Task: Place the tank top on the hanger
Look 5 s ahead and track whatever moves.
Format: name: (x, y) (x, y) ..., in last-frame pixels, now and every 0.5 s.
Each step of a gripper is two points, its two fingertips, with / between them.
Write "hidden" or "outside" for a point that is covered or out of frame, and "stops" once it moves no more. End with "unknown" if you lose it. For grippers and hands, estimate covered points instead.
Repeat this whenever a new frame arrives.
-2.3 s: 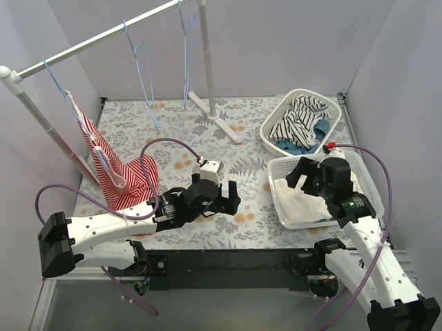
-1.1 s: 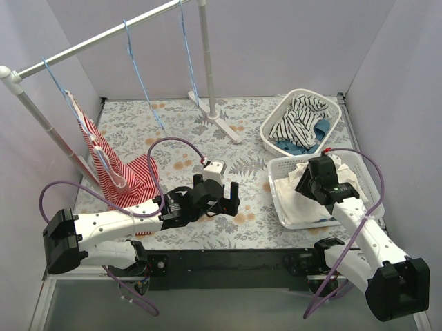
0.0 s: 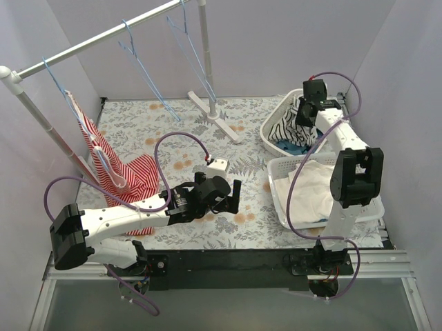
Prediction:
black-and-white striped tank top: (298, 122) (300, 109) (300, 92) (250, 154) (235, 176) (232, 182) (230, 185) (229, 185) (225, 183) (230, 159) (220, 132)
robot's left gripper: (213, 193)/(239, 200) (211, 189)/(238, 194) (208, 182)/(236, 186) (195, 173)/(221, 175) (198, 194)/(223, 197) (215, 188)/(229, 190) (215, 180)/(224, 182) (219, 180)/(220, 180) (217, 165)/(219, 166) (193, 113)/(195, 113) (193, 110)/(195, 110)
robot's right gripper: (302, 124)/(302, 124) (317, 66)/(317, 66) (314, 41)/(314, 41) (236, 122)/(236, 122) (221, 157)/(234, 154) (248, 194)/(254, 192) (247, 199)/(255, 197) (248, 206)/(256, 204) (248, 171)/(248, 171) (274, 84)/(274, 84) (272, 85)/(272, 85)

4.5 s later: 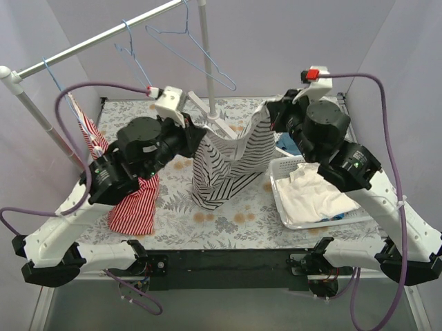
black-and-white striped tank top: (230, 159) (220, 132) (225, 183) (224, 191) (222, 195) stops
light blue wire hanger: (144, 75) (144, 75) (140, 76) (140, 76) (141, 75) (142, 76) (143, 75) (147, 75) (147, 77) (144, 82) (185, 122)
robot's left gripper: (204, 129)/(205, 130) (181, 89)/(183, 90) (203, 186)/(209, 188) (197, 159)/(214, 164) (142, 87)/(170, 79) (146, 74)/(174, 69) (140, 77)/(156, 72) (150, 80)/(152, 79) (148, 79)/(150, 78) (147, 91)/(149, 90) (188, 148)/(190, 149)
robot's right gripper: (269, 103)/(269, 103) (280, 62)/(280, 62) (260, 160)/(261, 160) (247, 161)/(263, 160) (241, 171)/(256, 167) (238, 179)/(252, 174) (237, 181)/(251, 176) (239, 184)/(253, 178) (241, 184)/(255, 177) (246, 179)/(261, 173) (254, 190)/(264, 185)

